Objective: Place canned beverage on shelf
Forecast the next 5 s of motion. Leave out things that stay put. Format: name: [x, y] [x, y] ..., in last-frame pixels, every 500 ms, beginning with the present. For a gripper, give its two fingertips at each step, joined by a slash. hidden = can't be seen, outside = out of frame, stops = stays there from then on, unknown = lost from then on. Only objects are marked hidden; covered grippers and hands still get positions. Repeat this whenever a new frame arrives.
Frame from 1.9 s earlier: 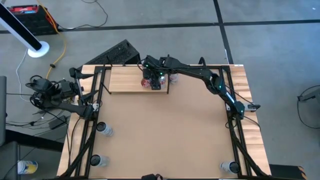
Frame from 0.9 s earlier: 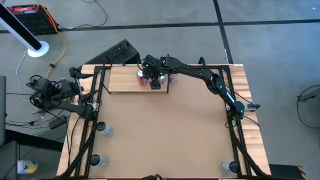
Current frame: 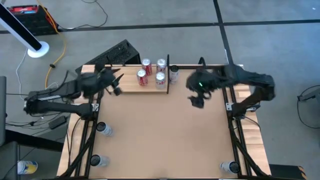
robot's left gripper: [122, 68]/[124, 72] [130, 68]/[130, 68] [136, 74]/[136, 74] [141, 76]/[141, 76] [140, 77]/[140, 77] [131, 72]/[131, 72] [120, 76]/[120, 76] [108, 100]/[108, 100] [112, 121]/[112, 121] [107, 127]/[107, 127] [112, 116]/[113, 119]
robot's right gripper: [187, 97]/[190, 83] [182, 118]/[182, 104] [185, 118]/[184, 104] [185, 118]/[184, 104] [184, 117]/[184, 103] [184, 115]/[184, 102] [178, 119]/[178, 105] [171, 121]/[171, 108] [172, 122]/[171, 108] [172, 122]/[171, 108] [171, 117]/[171, 104]

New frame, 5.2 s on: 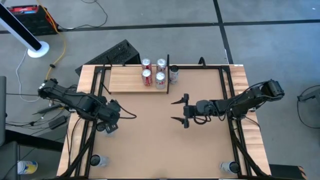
robot's left gripper: [113, 116]/[114, 119] [117, 118]/[118, 121] [118, 115]/[120, 125] [107, 114]/[112, 125] [96, 119]/[105, 126] [99, 121]/[108, 128] [99, 124]/[108, 131] [99, 125]/[109, 131] [99, 125]/[108, 132] [99, 125]/[107, 131] [104, 125]/[109, 130]

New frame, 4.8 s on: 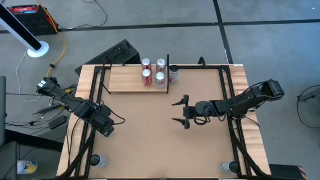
white can with black top: [106, 130] [118, 123] [121, 108] [124, 94] [126, 80] stops
robot's left gripper: [100, 126]/[106, 131] [111, 116]/[115, 122] [122, 87]/[125, 93] [126, 75]/[128, 81] [125, 72]/[127, 78] [126, 71]/[128, 78] [123, 70]/[126, 78] [119, 60]/[123, 69] [112, 42]/[119, 51] [95, 29]/[104, 37] [95, 28]/[104, 35]
robot's right gripper: [172, 119]/[172, 105] [171, 116]/[172, 103] [171, 113]/[172, 100] [171, 111]/[172, 98] [171, 111]/[172, 99] [171, 113]/[172, 100] [171, 113]/[172, 100] [171, 114]/[172, 101] [159, 116]/[161, 102] [132, 100]/[132, 89] [124, 89]/[124, 88]

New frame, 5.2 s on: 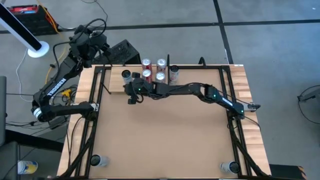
robot's left gripper: [95, 28]/[104, 35] [95, 28]/[104, 35] [95, 28]/[104, 36] [104, 38]/[112, 47] [129, 73]/[129, 82] [125, 65]/[129, 74] [127, 64]/[132, 72] [126, 60]/[132, 65] [121, 64]/[129, 68] [122, 68]/[131, 73] [125, 72]/[133, 78]
robot's right gripper: [124, 85]/[124, 85] [125, 78]/[125, 78] [124, 80]/[124, 80] [137, 84]/[137, 84] [175, 87]/[175, 86] [184, 99]/[184, 99] stops

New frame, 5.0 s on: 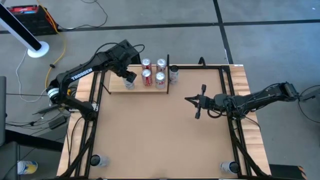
white can with black top: [128, 80] [128, 80] [130, 77] [132, 73] [132, 69] [133, 66] stops
robot's left gripper: [125, 72]/[133, 78] [124, 74]/[132, 80] [125, 72]/[130, 77] [128, 61]/[131, 67] [131, 56]/[134, 62] [132, 57]/[134, 63] [132, 58]/[134, 63] [133, 58]/[135, 64] [131, 59]/[134, 65] stops

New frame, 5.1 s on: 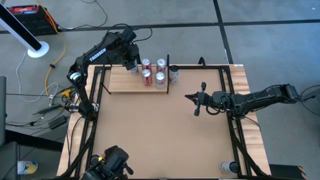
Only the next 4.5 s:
robot's left gripper: [130, 58]/[133, 66] [130, 59]/[133, 66] [130, 53]/[133, 60] [125, 53]/[129, 61] [120, 75]/[120, 83] [110, 64]/[114, 74] [98, 62]/[106, 69] [85, 67]/[93, 74] stops
robot's right gripper: [185, 96]/[185, 95] [185, 96]/[185, 96] [185, 96]/[185, 96] [185, 96]/[185, 96] [184, 100]/[184, 100] [186, 75]/[187, 73] [174, 75]/[178, 66] [173, 74]/[176, 64] [172, 73]/[175, 64] [174, 72]/[177, 65]

